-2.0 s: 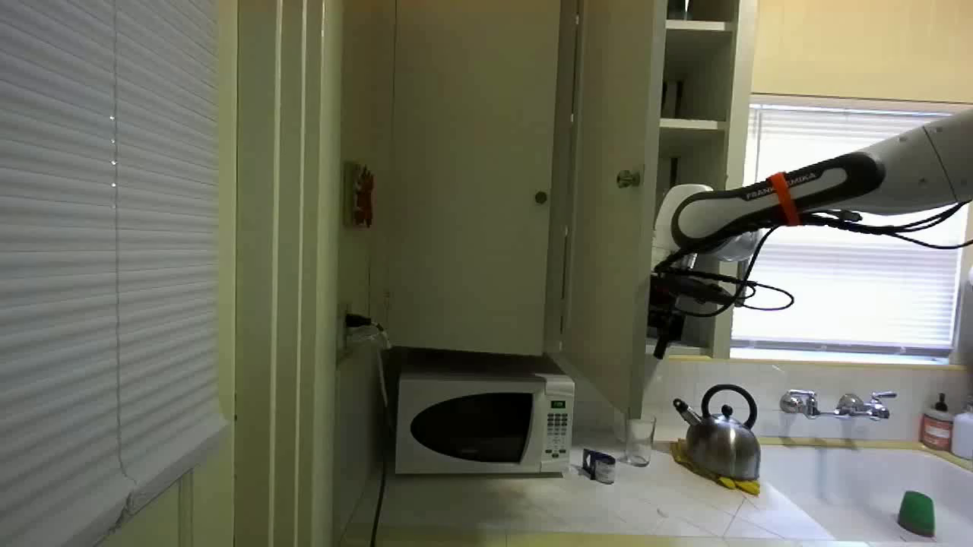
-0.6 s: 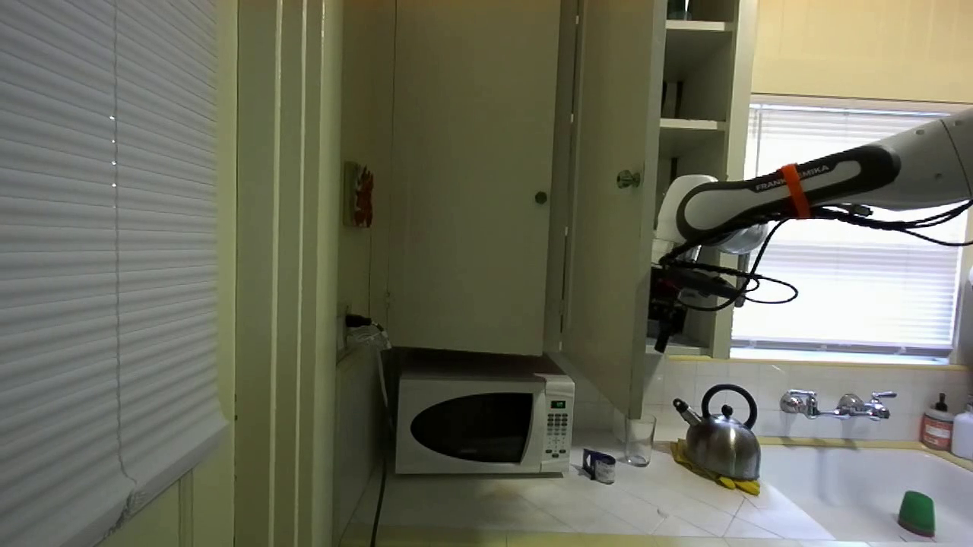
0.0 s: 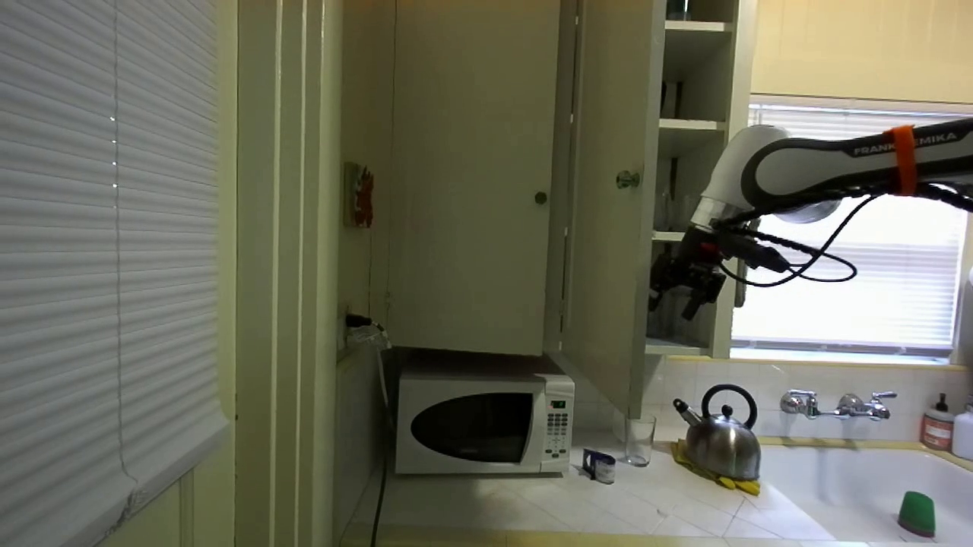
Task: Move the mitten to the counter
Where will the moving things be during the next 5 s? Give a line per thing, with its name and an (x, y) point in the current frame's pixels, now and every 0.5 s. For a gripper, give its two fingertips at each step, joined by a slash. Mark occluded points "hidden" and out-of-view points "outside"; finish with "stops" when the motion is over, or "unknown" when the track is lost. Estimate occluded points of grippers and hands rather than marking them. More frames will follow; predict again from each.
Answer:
gripper: (684, 320)/(651, 312) (682, 324)/(648, 317) (682, 324)/(648, 316) (680, 320)/(647, 313) (717, 293)/(686, 282) (748, 276)/(727, 268) (746, 246)/(726, 240) (761, 224)/(739, 219) (797, 200)/(772, 197) (772, 215)/(748, 212) (752, 223)/(741, 222)

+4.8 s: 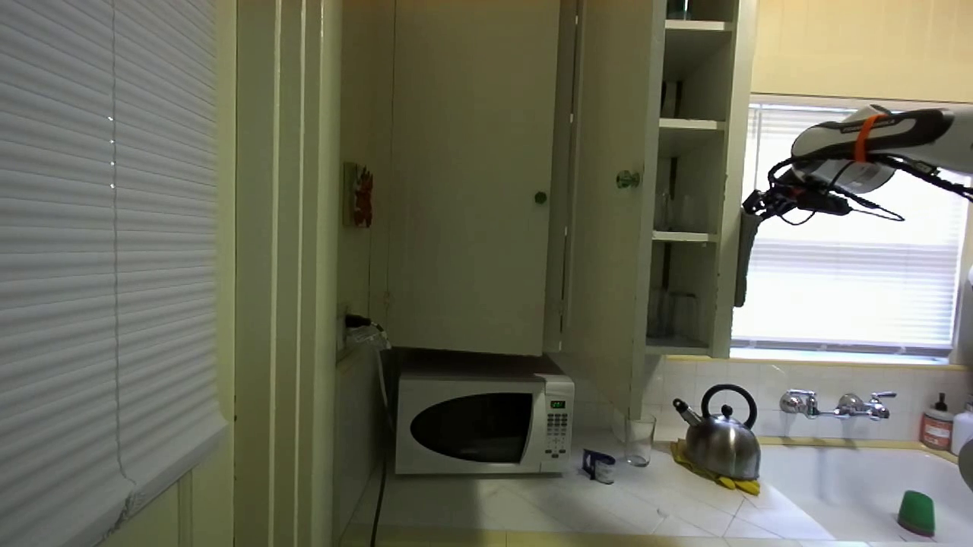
gray oven mitt: (746, 255) (749, 254) (754, 251) (761, 235) (760, 203) (779, 210) (794, 240) (803, 282) (812, 327) (816, 359) (797, 372)
gripper: (756, 223)/(741, 221) (750, 221)/(747, 221) (749, 213)/(747, 213) (756, 196)/(754, 195) (769, 173)/(767, 172) (783, 171)/(781, 170) (803, 198)/(800, 198) (829, 240)/(826, 239) (826, 285)/(823, 286) (824, 306)/(821, 307) (778, 330)/(775, 331)

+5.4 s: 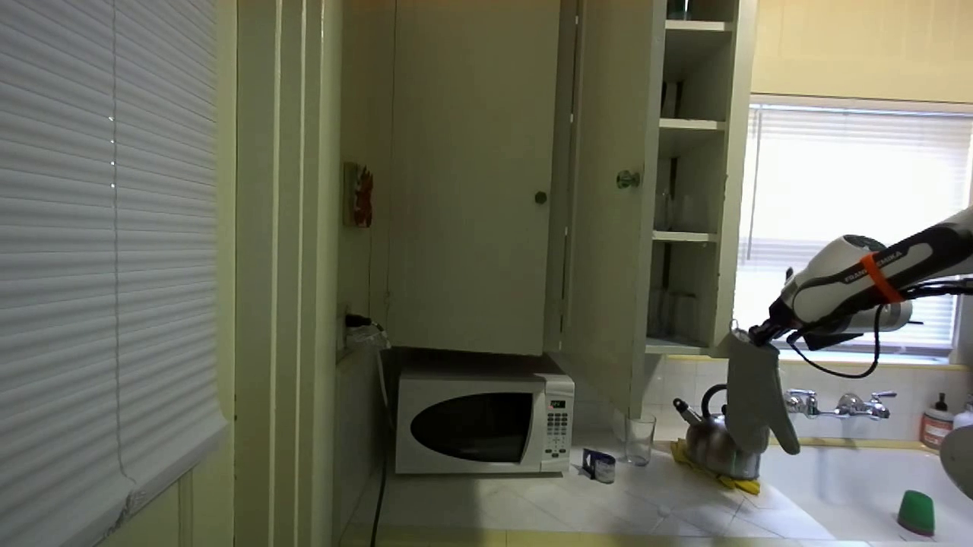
gray oven mitt: (756, 394) (761, 409) (775, 424) (773, 441) (756, 458) (740, 474) (731, 484) (720, 491) (709, 496) (697, 502) (689, 511)
gripper: (752, 348)/(750, 349) (753, 359)/(751, 360) (767, 375)/(765, 376) (774, 377)/(772, 378) (756, 406)/(754, 406) (738, 431)/(736, 431) (707, 446)/(705, 447) (699, 446)/(697, 446) (659, 453)/(657, 452) (683, 465)/(667, 461) (687, 433)/(661, 421)

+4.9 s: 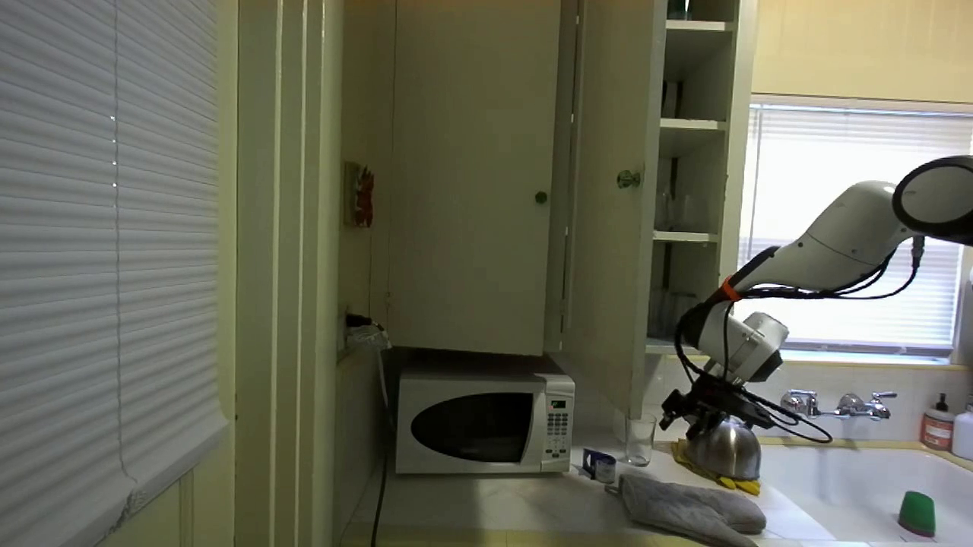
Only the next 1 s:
gripper: (687, 437)/(663, 428) (691, 434)/(666, 422) (727, 439)/(699, 437)

